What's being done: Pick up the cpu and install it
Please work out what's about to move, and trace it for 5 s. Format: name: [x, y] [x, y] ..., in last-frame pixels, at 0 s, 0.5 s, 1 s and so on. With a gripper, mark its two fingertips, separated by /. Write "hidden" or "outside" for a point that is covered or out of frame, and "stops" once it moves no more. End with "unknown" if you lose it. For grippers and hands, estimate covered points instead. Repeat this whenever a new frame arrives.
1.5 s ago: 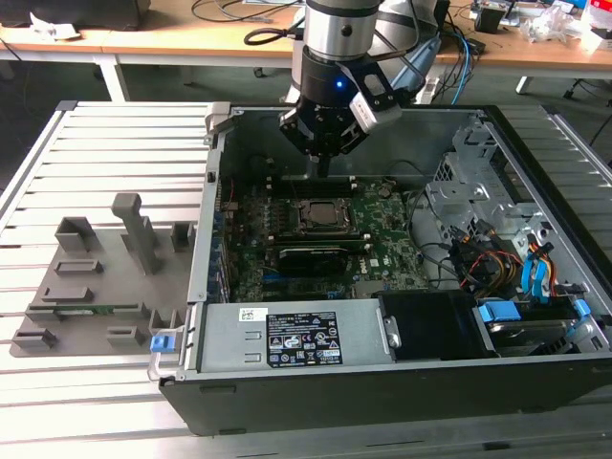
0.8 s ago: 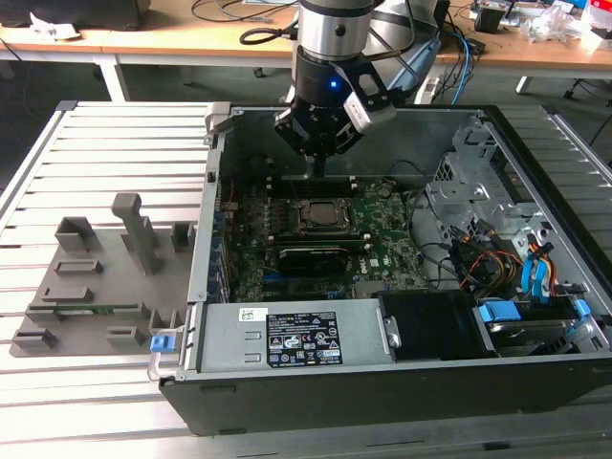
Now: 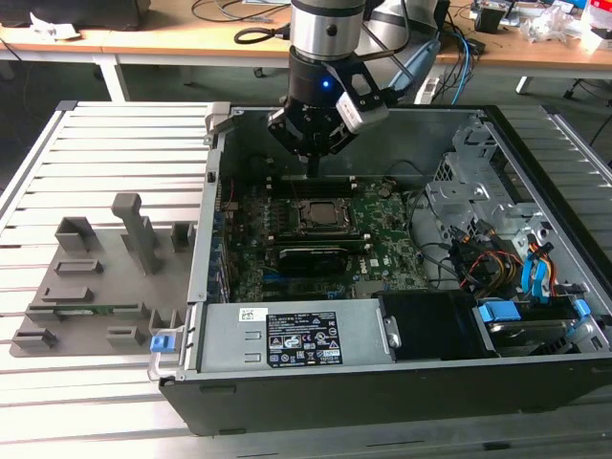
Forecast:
gripper: [312, 182]/[312, 182] [308, 182]/[307, 182] [301, 182]/[300, 182] [296, 181]/[296, 181] [289, 180]/[289, 180] [284, 181]/[283, 181] [281, 185]/[281, 185] [279, 183]/[279, 183] [279, 179]/[279, 179] [285, 179]/[285, 179] [294, 178]/[294, 179]

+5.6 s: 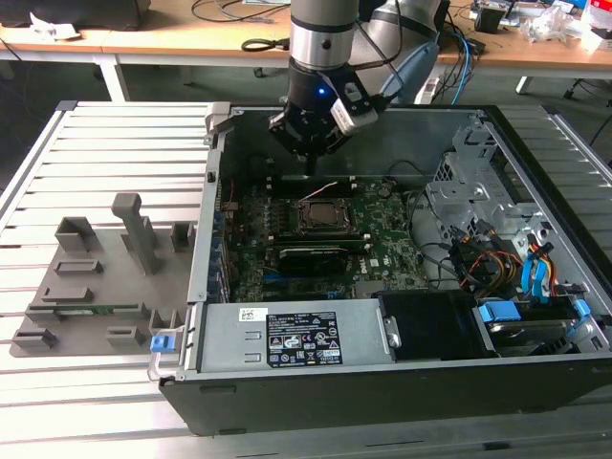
gripper: [307, 178]/[306, 178] [315, 179]/[315, 179] [316, 180]/[316, 180] [315, 184]/[314, 184] [305, 181]/[305, 181] [303, 187]/[303, 187] [308, 193]/[308, 193] [309, 194]/[309, 194] [314, 196]/[313, 196] [325, 198]/[325, 198] [329, 200]/[329, 200]

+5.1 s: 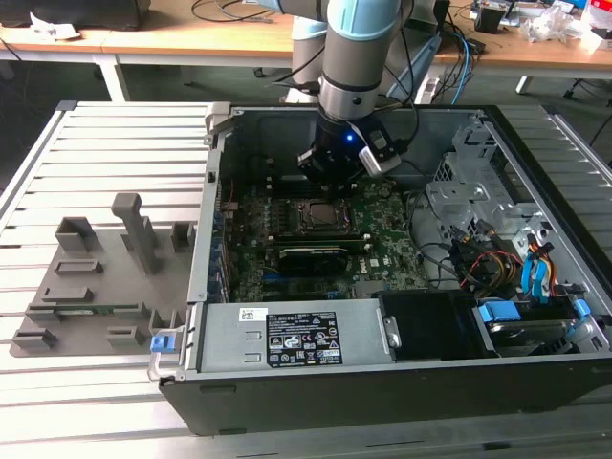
gripper: [330, 201]/[329, 201] [332, 202]/[331, 202] [332, 201]/[332, 201] [333, 198]/[332, 198] [334, 201]/[333, 201] [335, 210]/[335, 210] stops

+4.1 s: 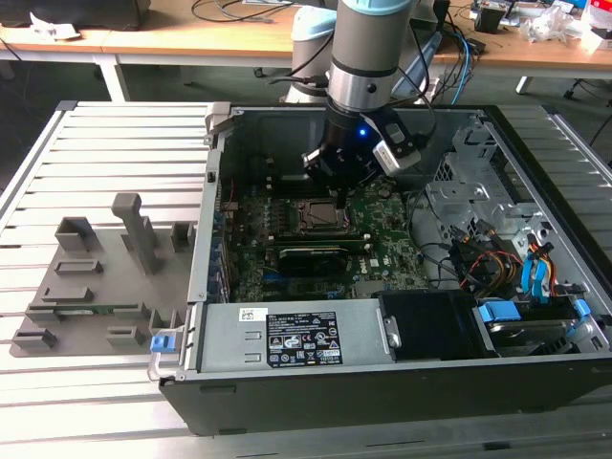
gripper: [339, 210]/[339, 210] [339, 210]/[339, 210] [339, 211]/[339, 211] [340, 217]/[340, 217] [337, 226]/[336, 226] [325, 227]/[325, 228] [316, 230]/[315, 230] [306, 234]/[306, 234] [301, 235]/[300, 235] stops

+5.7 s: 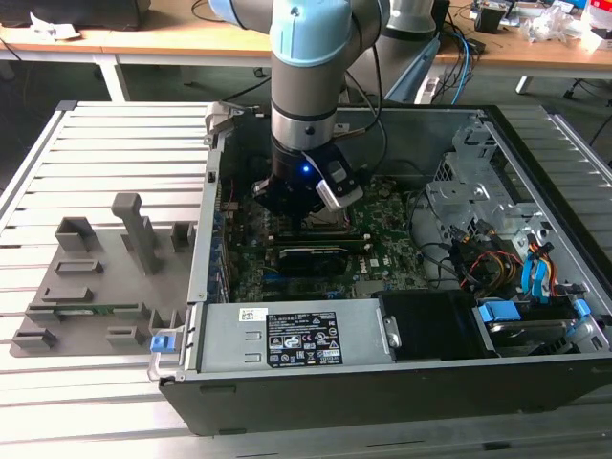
gripper: [297, 231]/[296, 231] [297, 221]/[297, 221] [298, 207]/[298, 207] [298, 200]/[298, 200] [315, 199]/[314, 199] [324, 204]/[323, 205] [324, 210]/[324, 210] [323, 219]/[323, 219] [322, 224]/[322, 224] [315, 229]/[314, 229] [311, 230]/[311, 230]

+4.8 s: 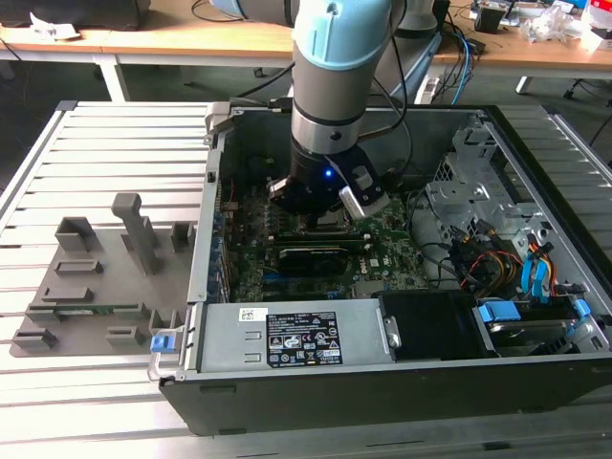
gripper: [313, 230]/[312, 230] [308, 231]/[307, 231] [303, 233]/[302, 233] [300, 232]/[299, 232] [296, 229]/[295, 229] [296, 215]/[296, 215] [303, 210]/[302, 210] [327, 212]/[327, 212] [329, 221]/[328, 221] [322, 224]/[322, 224] [319, 227]/[319, 227]

